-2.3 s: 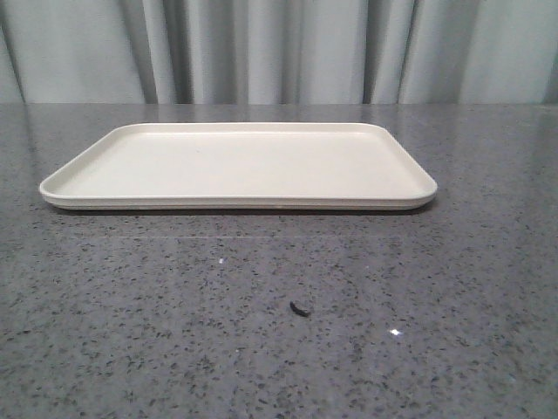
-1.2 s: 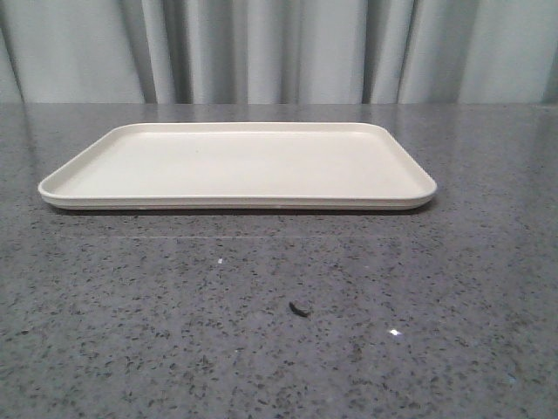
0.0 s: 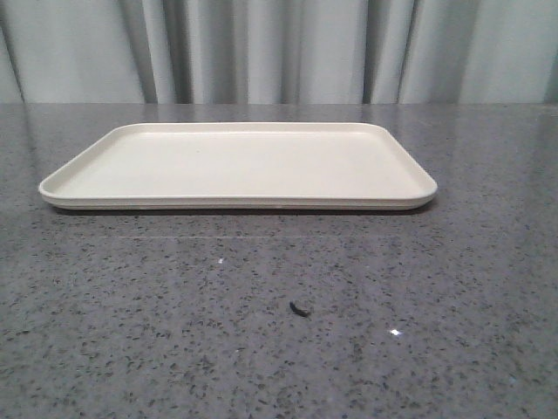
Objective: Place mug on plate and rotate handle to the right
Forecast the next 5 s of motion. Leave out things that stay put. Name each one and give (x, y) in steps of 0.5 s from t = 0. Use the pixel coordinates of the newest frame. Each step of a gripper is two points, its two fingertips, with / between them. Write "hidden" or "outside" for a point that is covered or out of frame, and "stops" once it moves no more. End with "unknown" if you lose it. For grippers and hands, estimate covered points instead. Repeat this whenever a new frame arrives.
white smiley mug with black handle: hidden hidden hidden hidden hidden (213, 85) (228, 114) (232, 117) (236, 122) stops
left gripper: outside outside outside outside outside (176, 47)/(163, 49) (192, 78)/(179, 79) (198, 82)/(181, 82) (212, 53)/(184, 56) outside outside

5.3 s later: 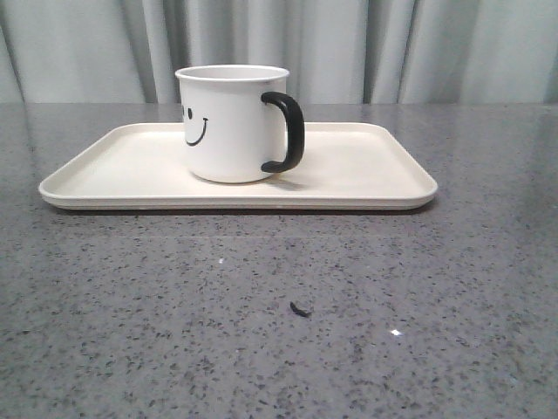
white smiley mug with black handle: (237, 123) (237, 123) (237, 123) (239, 123) (243, 113) (244, 68) (261, 12) (264, 64) (252, 97) (255, 118) (254, 120)
right gripper: outside outside outside (259, 63)/(300, 73) (263, 87)/(292, 95) (271, 63)/(285, 70) outside (278, 35)/(290, 35) (266, 71)/(279, 70) (269, 91)/(282, 88) (267, 91)/(282, 88)

